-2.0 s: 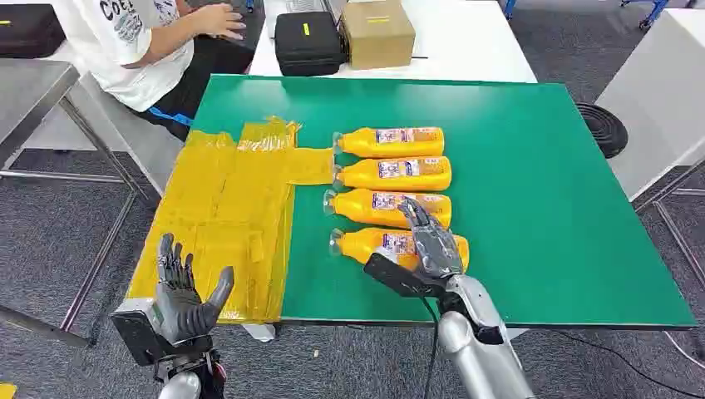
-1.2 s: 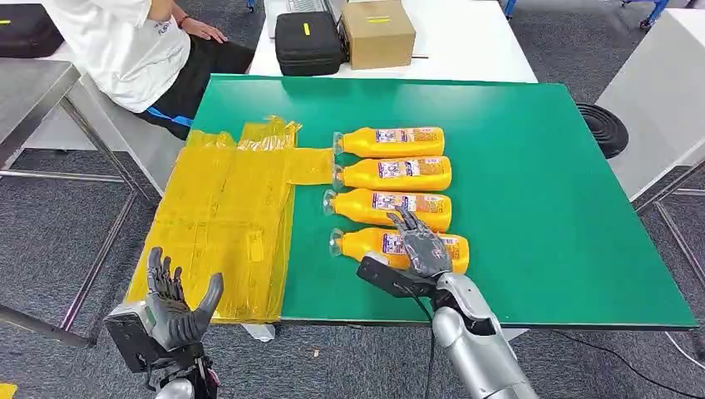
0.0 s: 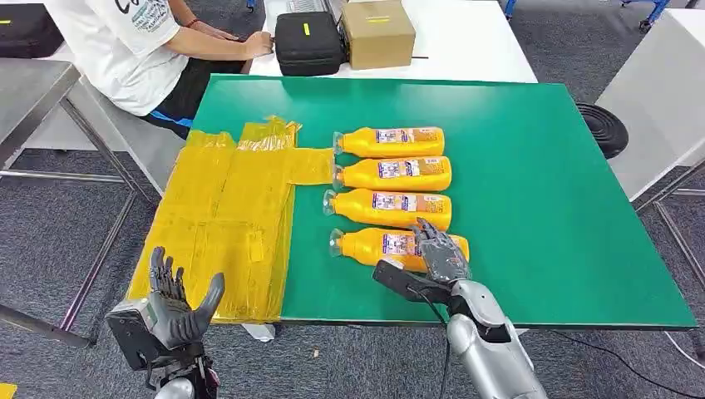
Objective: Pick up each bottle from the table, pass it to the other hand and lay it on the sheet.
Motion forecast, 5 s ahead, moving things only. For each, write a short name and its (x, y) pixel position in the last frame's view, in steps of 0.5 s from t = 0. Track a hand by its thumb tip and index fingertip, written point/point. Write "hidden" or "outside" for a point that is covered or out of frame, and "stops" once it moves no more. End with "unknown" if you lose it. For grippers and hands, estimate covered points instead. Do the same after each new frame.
orange detergent bottle: (401, 248) (402, 249) (403, 245) (403, 243) (402, 242) (402, 241) (396, 238) (381, 238) (364, 230) (347, 220) (326, 223)
left robot hand: (219, 274)/(159, 248) (222, 274)/(164, 248) (226, 271)/(167, 245) (225, 270)/(168, 245) (224, 270)/(166, 246) (224, 270)/(166, 246) (224, 270)/(167, 247) (224, 271)/(167, 248) (238, 271)/(190, 241) (271, 268)/(245, 219) (301, 265)/(278, 207)
right robot hand: (395, 274)/(413, 225) (410, 280)/(430, 228) (416, 278)/(437, 228) (419, 275)/(440, 224) (421, 273)/(443, 222) (421, 272)/(441, 223) (418, 271)/(433, 225) (409, 273)/(421, 225) (394, 270)/(409, 220) (370, 265)/(392, 213) (347, 271)/(368, 218)

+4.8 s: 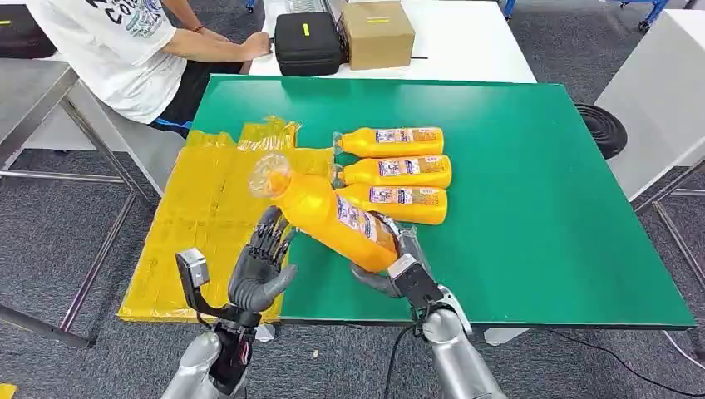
orange detergent bottle: (331, 219) (318, 229) (304, 236) (289, 242) (278, 247) (272, 250) (264, 244) (244, 220) (233, 218) (225, 224) (217, 229)
left robot hand: (295, 267)/(274, 207) (310, 263)/(284, 207) (316, 262)/(290, 202) (316, 261)/(293, 198) (304, 263)/(290, 202) (299, 264)/(286, 220) (297, 257)/(280, 218) (276, 236)/(228, 202) (252, 235)/(228, 199) (231, 241)/(240, 203) (227, 249)/(232, 211)
right robot hand: (352, 266)/(374, 213) (339, 280)/(359, 225) (329, 285)/(347, 230) (316, 288)/(333, 235) (310, 293)/(323, 238) (306, 296)/(318, 240) (306, 296)/(316, 232) (335, 283)/(336, 226) (371, 271)/(366, 214) (400, 260)/(393, 202) (404, 260)/(398, 199)

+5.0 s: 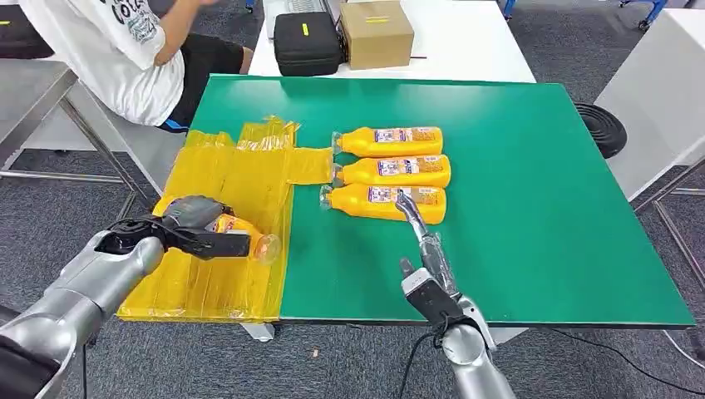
orange detergent bottle: (217, 229) (218, 236) (221, 239) stops
left robot hand: (227, 249)/(232, 211) (228, 255)/(236, 216) (229, 259)/(240, 220) (229, 262)/(251, 220) (228, 263)/(256, 217) (223, 255)/(245, 208) (218, 247)/(240, 200) (228, 228)/(236, 170) (259, 209)/(236, 134) (281, 217)/(248, 144) (278, 216)/(240, 148)
right robot hand: (404, 260)/(398, 199) (404, 262)/(398, 204) (404, 263)/(398, 206) (403, 264)/(396, 208) (404, 265)/(396, 210) (409, 264)/(402, 211) (414, 263)/(408, 211) (411, 262)/(414, 211) (419, 243)/(438, 193) (443, 220)/(463, 165) (420, 228)/(423, 173)

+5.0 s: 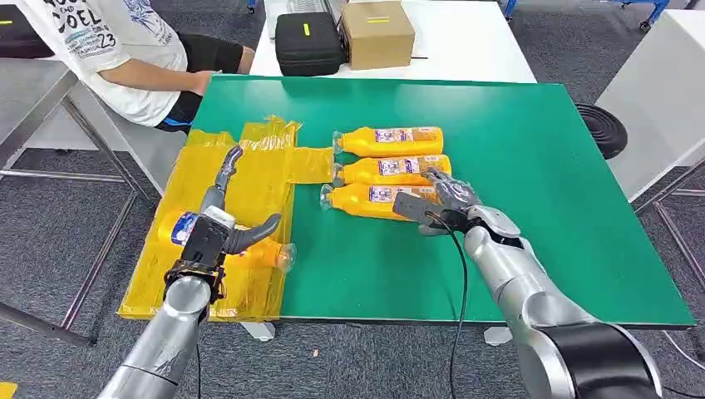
orange detergent bottle: (225, 241) (225, 241) (225, 241) (225, 241) (224, 240) (221, 237) (218, 234) (225, 141) (235, 130) stops
orange detergent bottle: (387, 203) (393, 203) (395, 210) (394, 214) (393, 215) (393, 216) (393, 217) (391, 219) (390, 222) (384, 218) (378, 184)
left robot hand: (278, 216)/(240, 148) (276, 218)/(237, 153) (275, 221)/(236, 157) (273, 223)/(234, 161) (272, 224)/(234, 164) (273, 226)/(235, 166) (273, 228)/(237, 168) (274, 230)/(238, 170) (275, 229)/(240, 170) (272, 229)/(236, 170) (254, 224)/(217, 176)
right robot hand: (420, 228)/(423, 173) (422, 234)/(428, 181) (421, 241)/(426, 190) (407, 242)/(410, 190) (399, 242)/(400, 189) (403, 243)/(403, 191) (407, 244)/(407, 193) (415, 248)/(423, 201) (415, 251)/(427, 207) (413, 249)/(424, 204) (394, 231)/(418, 188)
human hand (person's right) on the left: (217, 72)/(215, 84) (201, 28)/(206, 39) (192, 8)/(201, 22) (190, 12)/(200, 31) (188, 46)/(193, 67) (186, 129)/(176, 151) (183, 212)/(160, 235) (192, 123)/(189, 146) (198, 105)/(189, 126) (207, 44)/(215, 61) (260, 12)/(270, 20)
human hand (person's left) on the right: outside outside (176, 6)/(192, 15) (179, 6)/(195, 14) (182, 7)/(197, 13) outside outside outside outside (229, 44)/(249, 42) (228, 50)/(245, 47)

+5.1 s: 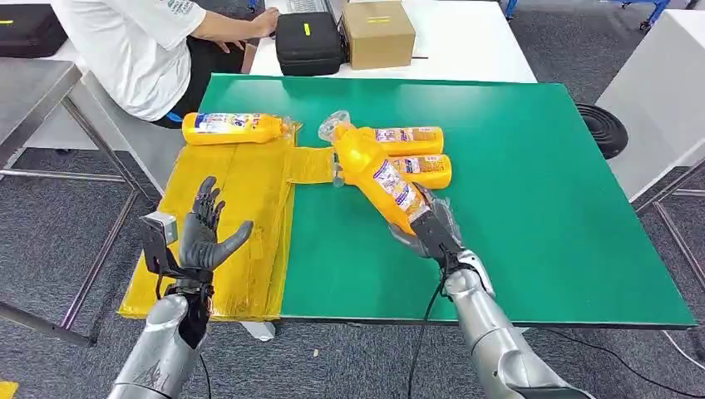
orange detergent bottle: (378, 176) (357, 187) (328, 208) (299, 229) (282, 243) (282, 247) (285, 249) (277, 247) (220, 204) (196, 173) (221, 201)
left robot hand: (250, 223)/(213, 177) (269, 234)/(250, 185) (280, 241)/(267, 190) (292, 249)/(283, 195) (297, 255)/(294, 203) (292, 260)/(295, 218) (304, 264)/(301, 225) (299, 259)/(295, 223) (251, 209)/(226, 186) (229, 182)/(187, 157) (231, 224)/(234, 179)
right robot hand: (390, 227)/(416, 185) (372, 239)/(397, 195) (346, 260)/(369, 214) (319, 280)/(341, 232) (303, 294)/(324, 245) (302, 298)/(325, 249) (302, 300)/(325, 252) (302, 296)/(311, 235) (336, 270)/(336, 217) (374, 252)/(369, 203) (380, 248)/(397, 191)

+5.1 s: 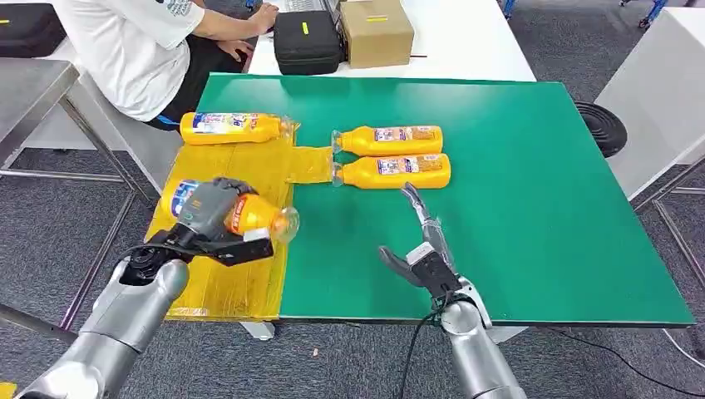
orange detergent bottle: (228, 209) (219, 238) (217, 238) (217, 239) (217, 240) (217, 240) (217, 240) (217, 241) (217, 242) (224, 241) (231, 183)
orange detergent bottle: (394, 172) (394, 172) (394, 172) (394, 172) (394, 172) (394, 172) (395, 177) (400, 202) (398, 233) (398, 239) (398, 239)
orange detergent bottle: (391, 141) (391, 141) (391, 141) (391, 141) (391, 141) (391, 141) (393, 145) (400, 166) (404, 186) stops
left robot hand: (232, 236)/(247, 185) (214, 265)/(245, 224) (214, 267)/(246, 227) (214, 267)/(247, 228) (218, 270)/(261, 223) (219, 270)/(262, 222) (218, 269)/(260, 221) (211, 269)/(252, 220) (203, 268)/(245, 215) (216, 261)/(239, 181) (218, 251)/(217, 165)
human hand (person's right) on the left: (268, 4)/(279, 10) (268, 8)/(279, 13) (267, 8)/(278, 13) (268, 6)/(279, 10) (267, 1)/(279, 8) (205, 119)/(199, 138) (244, 169)/(233, 183) (355, 187)/(344, 206) (266, 148)/(268, 165) (190, 222)/(181, 243) (205, 162)/(200, 180)
human hand (person's left) on the right: (238, 61)/(250, 55) (239, 61)/(251, 55) (238, 62)/(250, 55) (238, 62)/(250, 55) (240, 63)/(252, 56) (237, 56)/(251, 53) (242, 47)/(259, 49) (371, 174)/(413, 155) (372, 196)/(418, 177) (342, 167)/(382, 167) (262, 85)/(283, 85)

